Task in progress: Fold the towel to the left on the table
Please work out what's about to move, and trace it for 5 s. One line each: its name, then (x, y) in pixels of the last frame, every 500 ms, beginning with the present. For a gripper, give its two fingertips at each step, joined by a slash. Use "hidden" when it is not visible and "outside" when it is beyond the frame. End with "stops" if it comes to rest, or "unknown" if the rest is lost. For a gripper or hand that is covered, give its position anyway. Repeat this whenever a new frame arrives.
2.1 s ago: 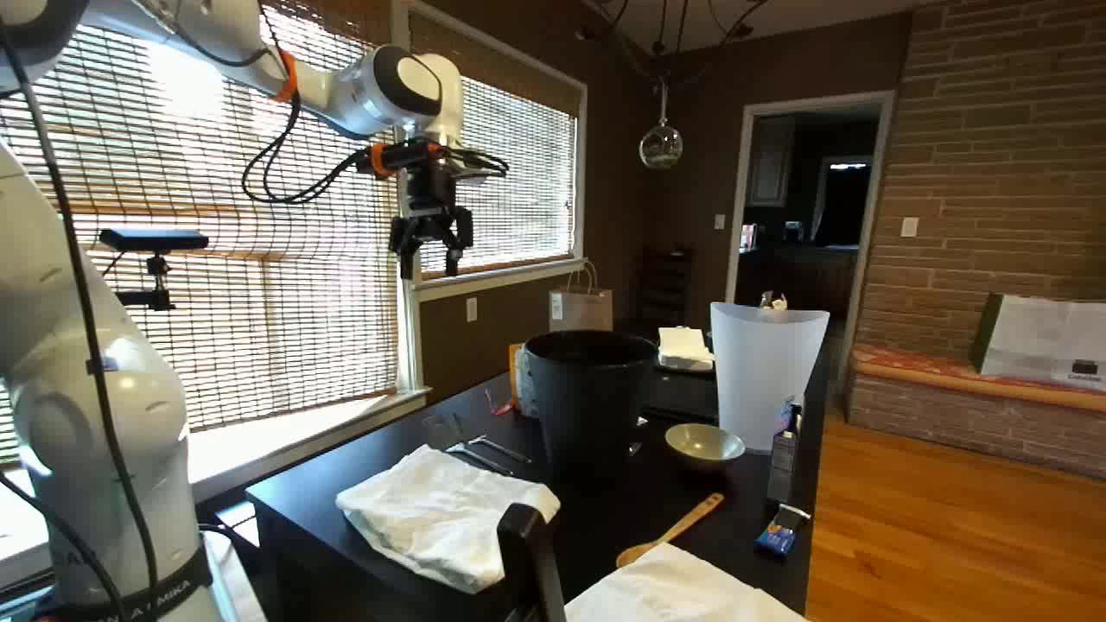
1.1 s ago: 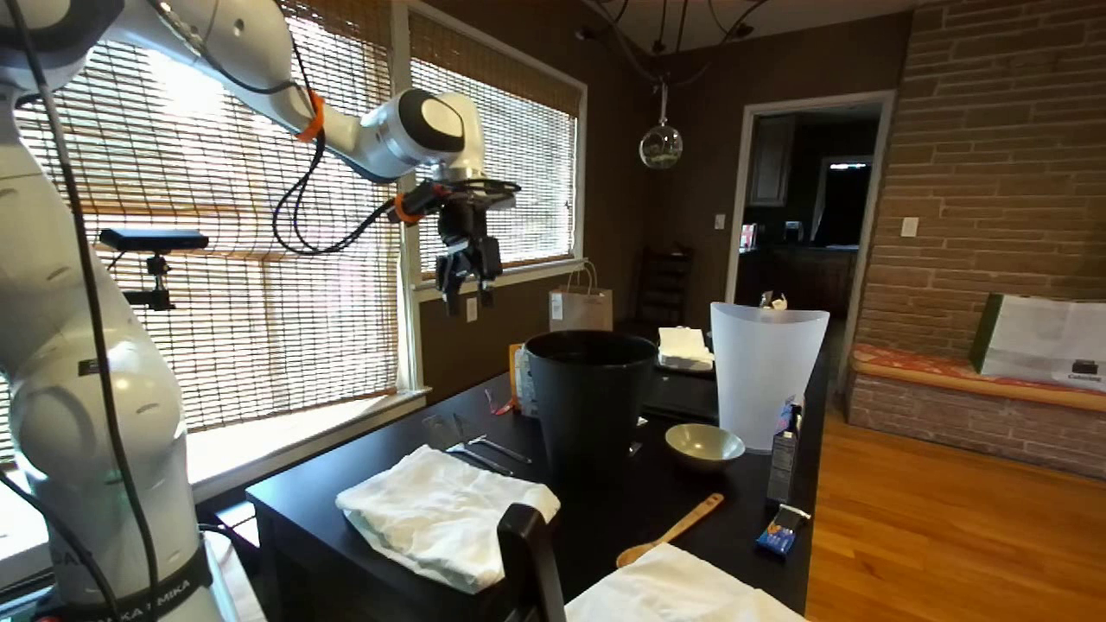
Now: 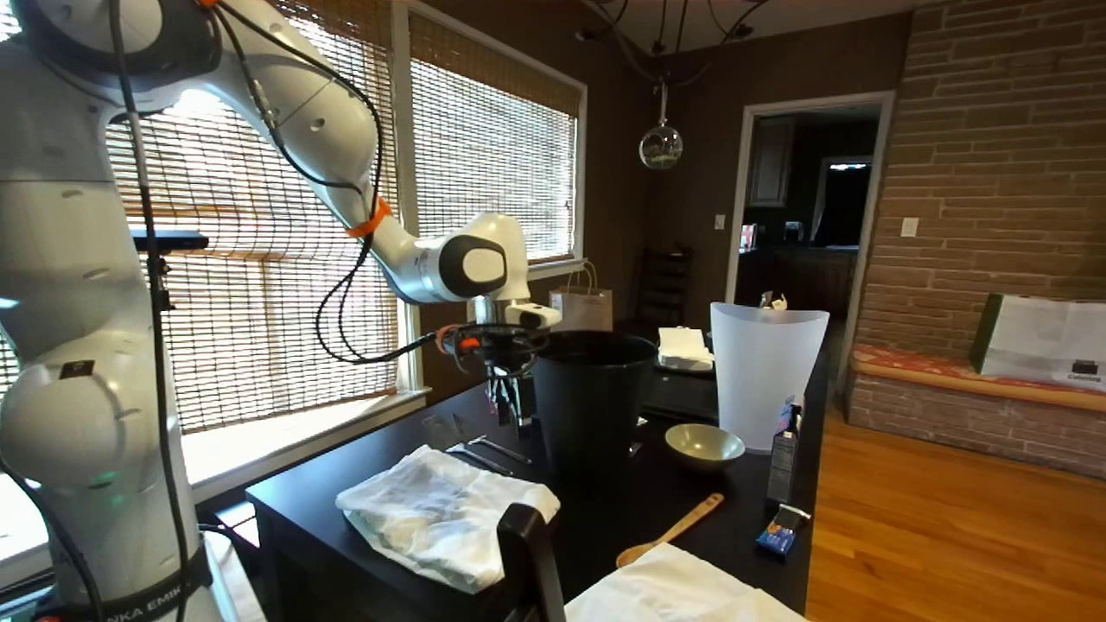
gripper: (526, 439)/(508, 425) (526, 442)/(508, 429) (526, 472)/(507, 455) (538, 495)/(519, 474) (552, 504)/(533, 481) (559, 503)/(541, 480) (560, 508)/(550, 496) (562, 505)/(562, 504) (575, 490)/(574, 489) (547, 471)/(546, 471) (505, 455)/(505, 454)

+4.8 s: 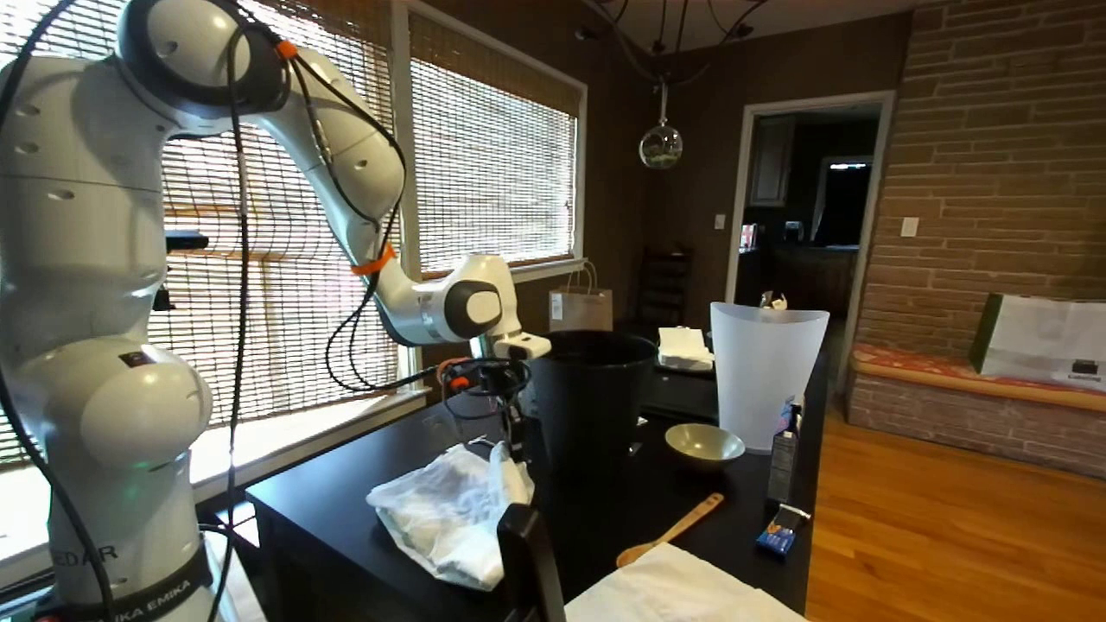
white cloth towel: (456, 513) (435, 513) (418, 517) (425, 510) (453, 502) (483, 494) (480, 496) (473, 496) (465, 499) (459, 508) (456, 513)
gripper: (521, 460)/(520, 459) (474, 459)/(474, 458) (434, 470)/(434, 470) (474, 453)/(474, 452) (524, 437)/(524, 436) (561, 428)/(561, 427) (534, 425)/(534, 424) (495, 431)/(494, 430) (452, 451)/(452, 449) (431, 465)/(430, 464) (423, 476)/(421, 473)

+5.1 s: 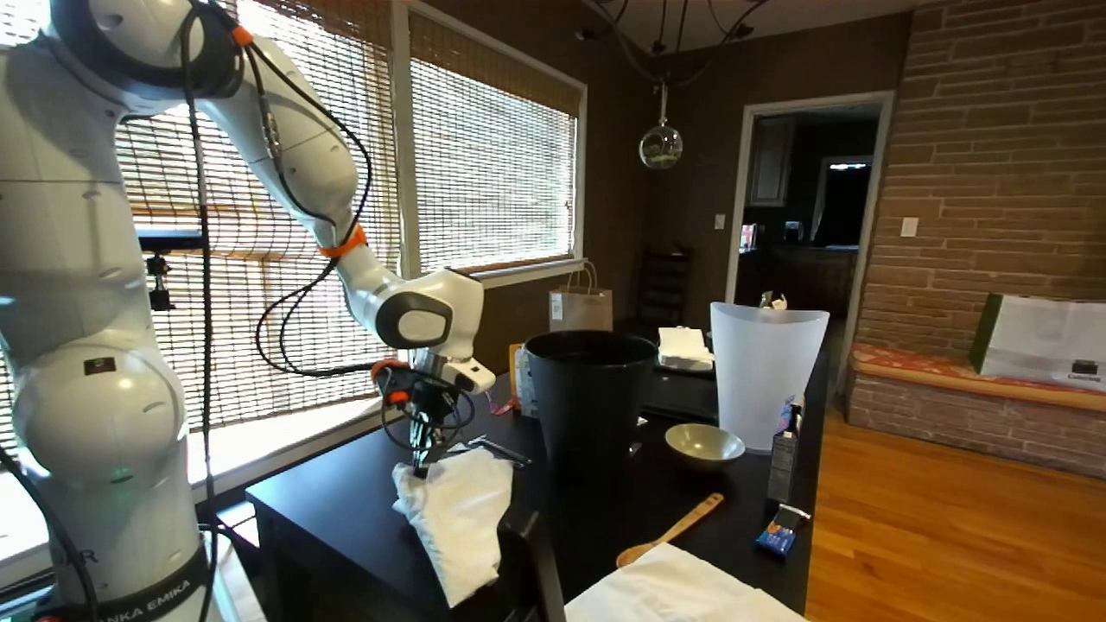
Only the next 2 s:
gripper: (422, 477)/(420, 472) (422, 479)/(413, 460) (443, 465)/(431, 438) (463, 446)/(450, 421) (477, 407)/(463, 388)

